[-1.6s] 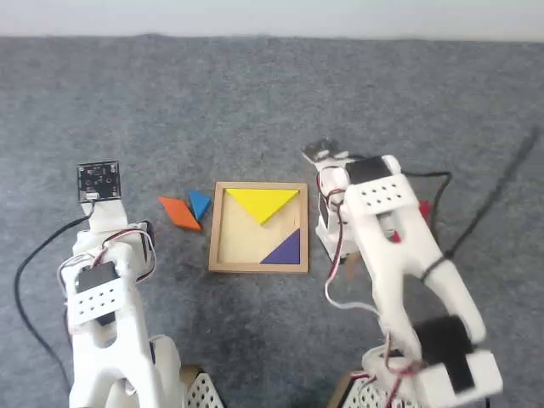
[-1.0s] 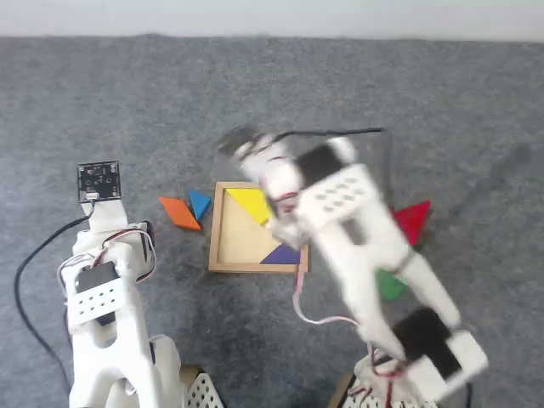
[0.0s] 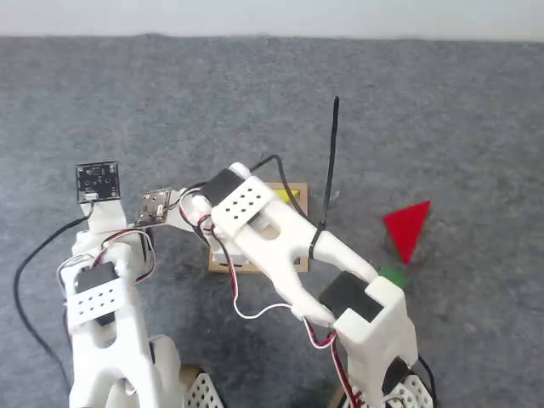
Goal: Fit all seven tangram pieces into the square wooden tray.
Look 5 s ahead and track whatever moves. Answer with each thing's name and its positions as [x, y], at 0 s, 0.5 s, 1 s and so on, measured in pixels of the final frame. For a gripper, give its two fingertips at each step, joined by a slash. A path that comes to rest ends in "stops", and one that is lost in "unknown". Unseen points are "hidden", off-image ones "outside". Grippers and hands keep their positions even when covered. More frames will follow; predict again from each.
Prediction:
right gripper: [244, 242]/[243, 258] [248, 242]/[245, 256] [253, 241]/[246, 254] [254, 241]/[245, 254] [246, 240]/[234, 253] [238, 236]/[225, 250] [236, 231]/[221, 244] [230, 236]/[218, 250] [226, 239]/[216, 253] [224, 238]/[214, 250] [230, 247]/[223, 259]

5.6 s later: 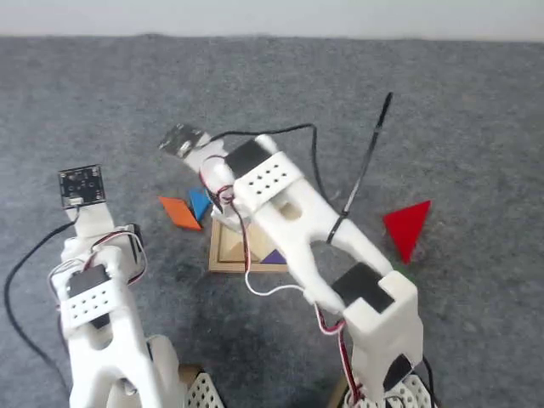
large yellow triangle: hidden [262, 202] hidden [259, 206] [257, 208] [255, 212] [255, 212] [255, 212] [258, 206] [257, 200] hidden
right gripper: [246, 220]/[239, 229] [238, 234]/[231, 242] [246, 225]/[239, 233] [242, 224]/[235, 232] [243, 220]/[236, 228] [248, 216]/[241, 224] [259, 219]/[253, 227] [271, 220]/[266, 229] [287, 209]/[284, 218] [290, 203]/[288, 213] [267, 230]/[263, 239]

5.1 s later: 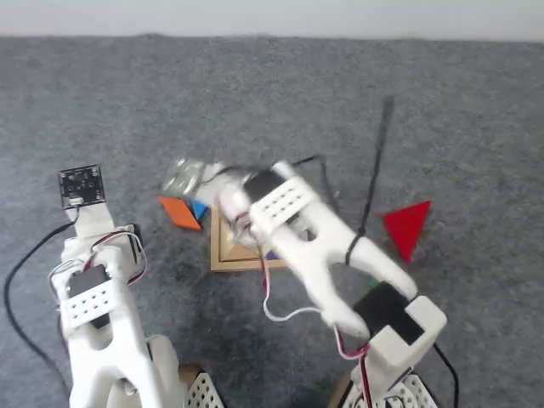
right gripper: [263, 235]/[258, 244] [244, 241]/[241, 250] [243, 241]/[240, 249] [247, 234]/[243, 243] [249, 230]/[245, 239] [245, 231]/[241, 240] [243, 230]/[238, 239] [276, 207]/[270, 213] [361, 176]/[353, 180] [346, 196]/[339, 201] [275, 238]/[268, 245]

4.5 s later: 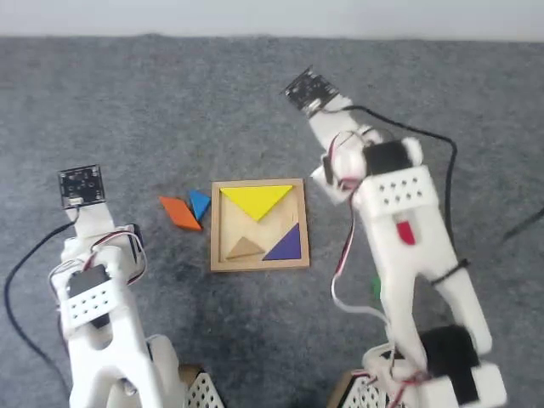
left gripper: [117, 255]/[134, 252] [117, 255]/[134, 252] [117, 255]/[134, 252] [117, 255]/[134, 252] [117, 255]/[134, 252] [118, 255]/[135, 251] [120, 254]/[137, 251] [121, 254]/[138, 251] [129, 246]/[147, 241] [140, 232]/[162, 225] [152, 219]/[176, 210]
right gripper: [346, 196]/[339, 201] [275, 238]/[268, 245] [253, 251]/[247, 258] [270, 243]/[264, 250] [361, 230]/[354, 235] [408, 263]/[400, 266] [406, 263]/[397, 263] [407, 259]/[397, 259] [408, 257]/[399, 257] stops

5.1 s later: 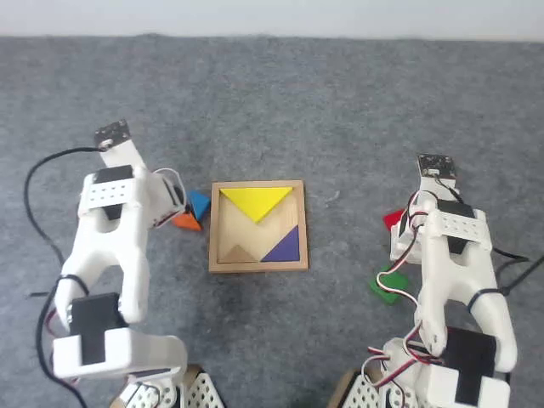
orange parallelogram: [179, 212] [173, 218] [173, 218] [169, 216] [168, 215] [167, 215] [166, 214] [158, 211] [156, 209] stops
left gripper: [155, 216]/[179, 207] [164, 225]/[191, 215] [163, 222]/[190, 213] [158, 220]/[182, 214] [151, 216]/[173, 211] [150, 212]/[174, 210] [153, 209]/[178, 210] [149, 206]/[169, 207] [148, 212]/[173, 215] [147, 214]/[169, 216] [146, 215]/[165, 218]

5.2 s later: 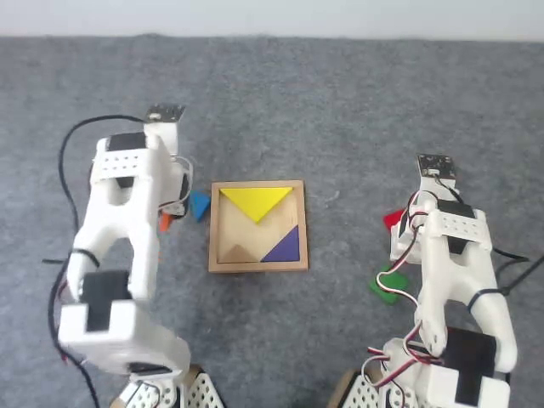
orange parallelogram: [167, 207] [232, 195] [284, 206] [284, 209] [278, 207] [284, 215] [286, 218] [286, 218] [286, 217] [287, 215] [288, 211]
left gripper: [159, 208]/[178, 211] [224, 195]/[242, 197] [275, 207]/[293, 209] [275, 209]/[294, 212] [267, 205]/[289, 207] [262, 197]/[283, 200] [264, 202]/[284, 204] [267, 209]/[286, 212] [272, 215]/[288, 217] [275, 212]/[290, 214] [278, 207]/[292, 208]

